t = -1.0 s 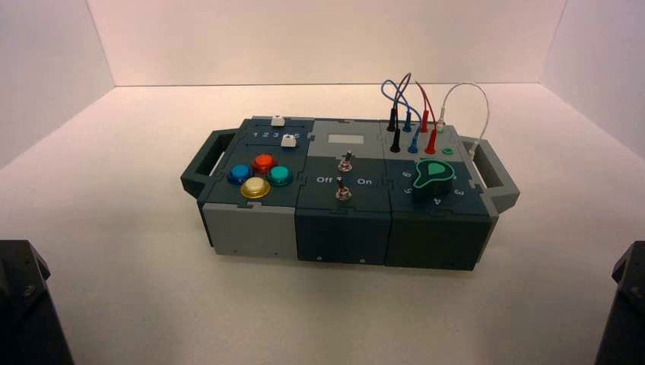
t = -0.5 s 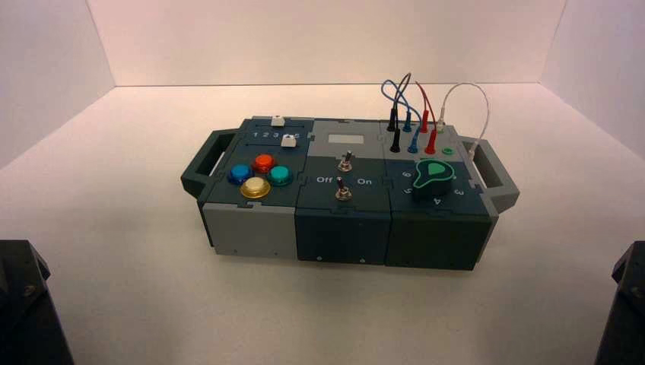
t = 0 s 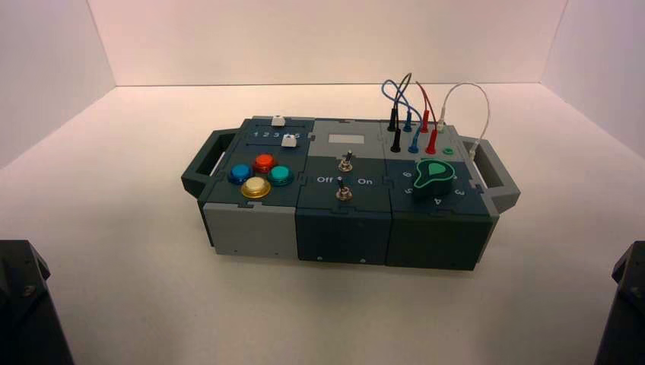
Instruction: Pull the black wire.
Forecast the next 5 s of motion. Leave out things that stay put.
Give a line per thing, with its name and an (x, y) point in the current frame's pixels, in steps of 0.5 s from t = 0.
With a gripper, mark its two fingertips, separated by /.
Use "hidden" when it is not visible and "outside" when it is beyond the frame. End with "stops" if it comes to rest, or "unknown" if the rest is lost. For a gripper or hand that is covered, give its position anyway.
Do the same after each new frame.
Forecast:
black wire with plugs: (396, 114) (396, 114) (396, 114) (396, 114) (396, 114) (396, 114) (396, 114) (396, 114) (396, 114) (396, 114) (391, 96)
robot's left gripper: outside outside outside (228, 41)/(228, 41) (237, 46)/(237, 46) (237, 43)/(237, 43) stops
robot's right gripper: outside outside (536, 11)/(536, 11) (457, 87)/(491, 95) (389, 119)/(450, 124) (370, 129)/(432, 131) (364, 138)/(423, 133) (364, 137)/(421, 130) (371, 144)/(411, 139) (387, 139)/(400, 137) (377, 96)/(391, 95)

